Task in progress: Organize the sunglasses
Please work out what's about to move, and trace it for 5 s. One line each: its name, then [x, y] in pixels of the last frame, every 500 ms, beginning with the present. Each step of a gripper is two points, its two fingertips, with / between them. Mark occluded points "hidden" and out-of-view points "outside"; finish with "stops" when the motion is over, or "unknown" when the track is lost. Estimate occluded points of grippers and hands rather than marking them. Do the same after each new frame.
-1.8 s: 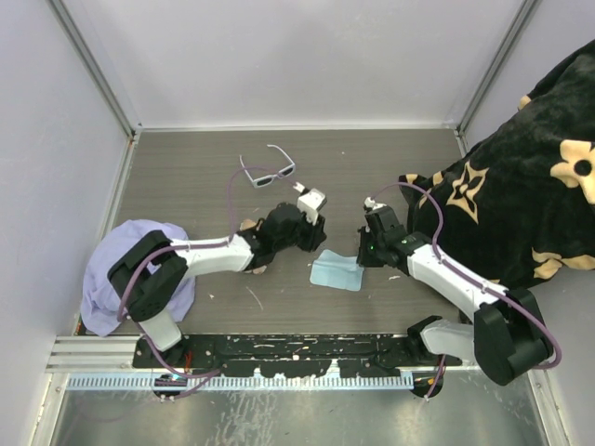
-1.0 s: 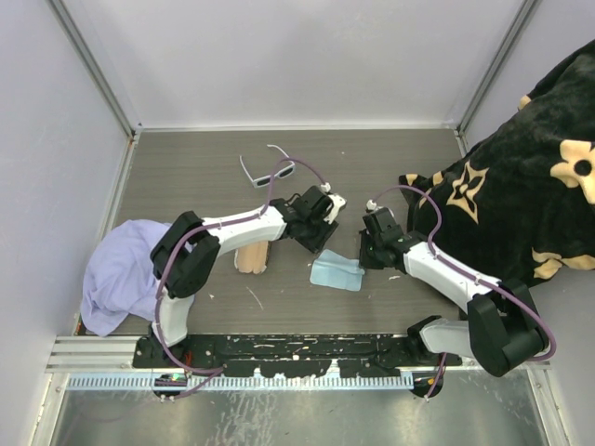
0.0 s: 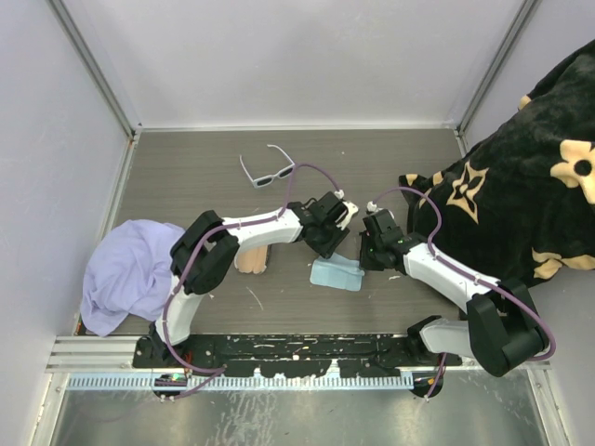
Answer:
robot's left gripper: [322, 249]/[331, 256] [326, 249]/[333, 255] [329, 253]/[330, 254] [323, 247]/[324, 248] [324, 238]/[325, 239] [319, 249]/[320, 249] [322, 248]/[322, 249] [319, 253]/[320, 254] [316, 261]/[316, 262] [316, 262]/[317, 263] [311, 257]/[316, 264]
robot's right gripper: [362, 265]/[362, 265] [362, 265]/[362, 265] [362, 265]/[362, 265] [360, 257]/[360, 257] [359, 246]/[359, 246] [359, 247]/[360, 247] [358, 255]/[359, 255] [357, 263]/[363, 263] [354, 264]/[362, 265] [356, 263]/[368, 265] [357, 263]/[370, 265]

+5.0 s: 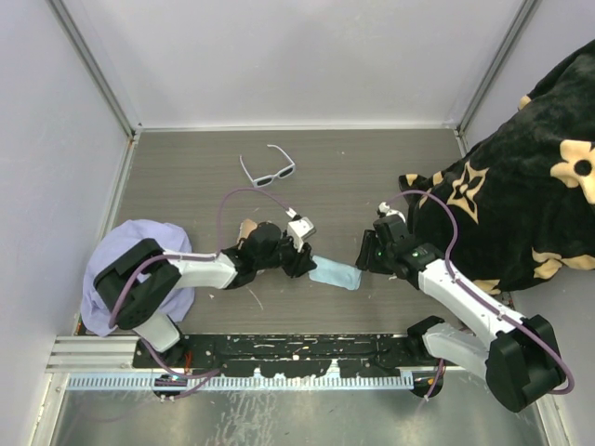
tan-lined glasses case: [254, 247] [254, 247] [254, 247] [254, 247] [254, 247] [254, 247] [254, 247] [254, 246] [263, 236] [280, 235] [283, 240]
robot's left gripper: [311, 257]/[316, 264] [310, 238]/[321, 246] [307, 243]/[319, 249] [304, 245]/[317, 251] [303, 246]/[315, 252] [284, 232]/[298, 237] [220, 233]/[242, 234] [229, 249]/[238, 252] [239, 234]/[241, 235] [264, 221]/[264, 222] [274, 226]/[274, 227]

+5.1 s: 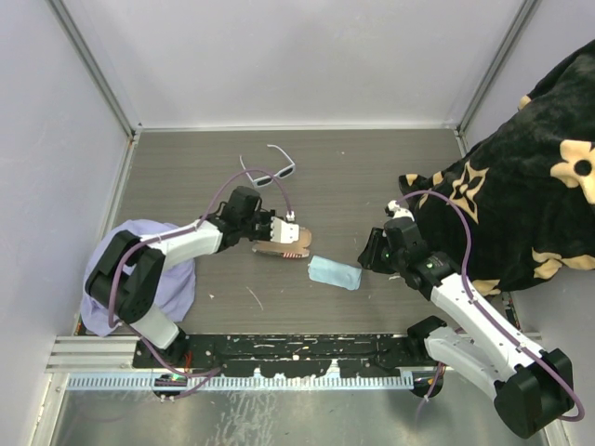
tan-lined glasses case: [283, 242] [276, 231] stops
robot's left gripper: [274, 224]/[274, 226] [267, 216]/[267, 220] [267, 208]/[268, 220] [232, 187]/[251, 196] [233, 224]/[248, 225] [235, 233]/[249, 235] [239, 234]/[252, 236] [241, 226]/[254, 227] [239, 233]/[251, 235] stops

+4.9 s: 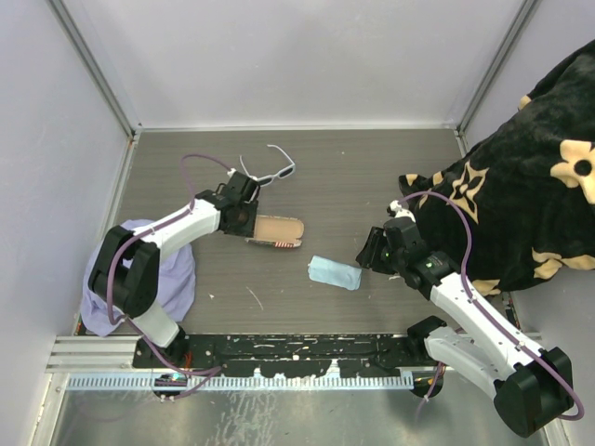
robot's left gripper: [241, 234]/[250, 235] [242, 236]/[250, 237] [240, 234]/[250, 235] [279, 226]/[296, 231] [255, 204]/[289, 213] [231, 216]/[264, 221] [285, 238]/[314, 248] [301, 249]/[326, 258] stops
robot's right gripper: [358, 258]/[370, 261] [358, 258]/[370, 261] [358, 258]/[370, 261] [358, 266]/[372, 269] [357, 264]/[372, 268] [357, 264]/[372, 268] [357, 265]/[372, 269] [357, 269]/[370, 272] [356, 271]/[366, 273] [355, 268]/[364, 270] [358, 269]/[361, 269]

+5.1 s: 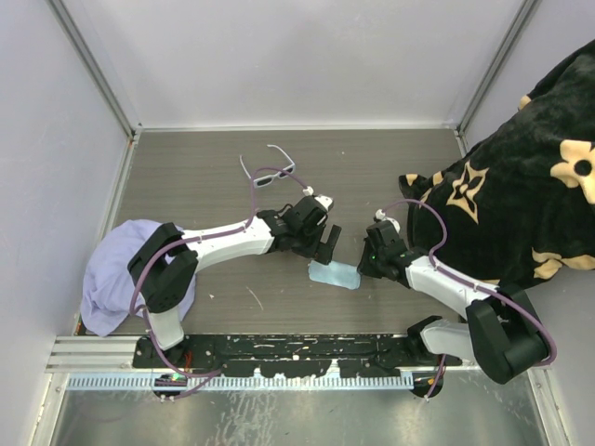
light blue cleaning cloth: [335, 272] [335, 272] [337, 274] [338, 275] [338, 275] [338, 275] [337, 274] [320, 267] [296, 258] [276, 241] [274, 236]
robot's left gripper: [301, 247]/[330, 258] [303, 253]/[328, 261] [309, 253]/[326, 258] [318, 254]/[326, 256] [318, 256]/[326, 258] [321, 258]/[323, 258] [318, 260]/[319, 260] [303, 255]/[304, 255] [276, 244]/[277, 244] [250, 229]/[252, 229] [249, 226]/[250, 226]
robot's right gripper: [359, 269]/[360, 269] [360, 270]/[360, 270] [362, 272]/[362, 272] [364, 273]/[364, 273] [364, 273]/[364, 273] [364, 273]/[364, 273] [361, 269]/[361, 269] [345, 258]/[345, 258] [319, 250]/[319, 250] [297, 230]/[297, 230] [291, 221]/[291, 221]

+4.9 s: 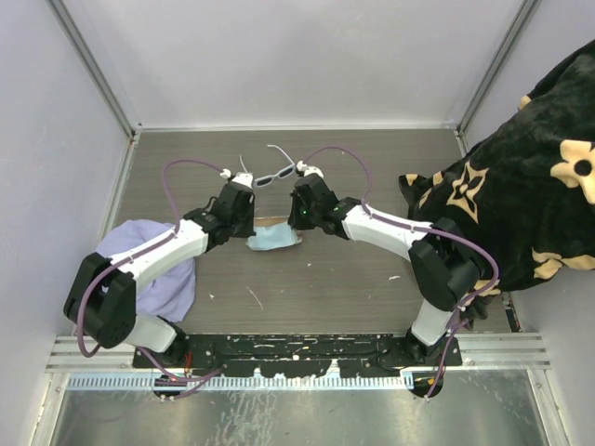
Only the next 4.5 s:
robot's left gripper: [249, 227]/[250, 227] [251, 225]/[252, 225] [250, 224]/[251, 224] [250, 221]/[251, 221] [250, 220]/[251, 220] [249, 219]/[251, 219] [246, 217]/[253, 218] [240, 212]/[253, 212] [219, 232]/[229, 231] [214, 254]/[224, 252]
robot's right gripper: [291, 221]/[291, 221] [294, 218]/[294, 218] [294, 217]/[294, 217] [295, 218]/[295, 218] [296, 219]/[296, 219] [295, 219]/[296, 219] [294, 219]/[298, 219] [296, 211]/[305, 210] [286, 197]/[295, 195] [290, 211]/[298, 208]

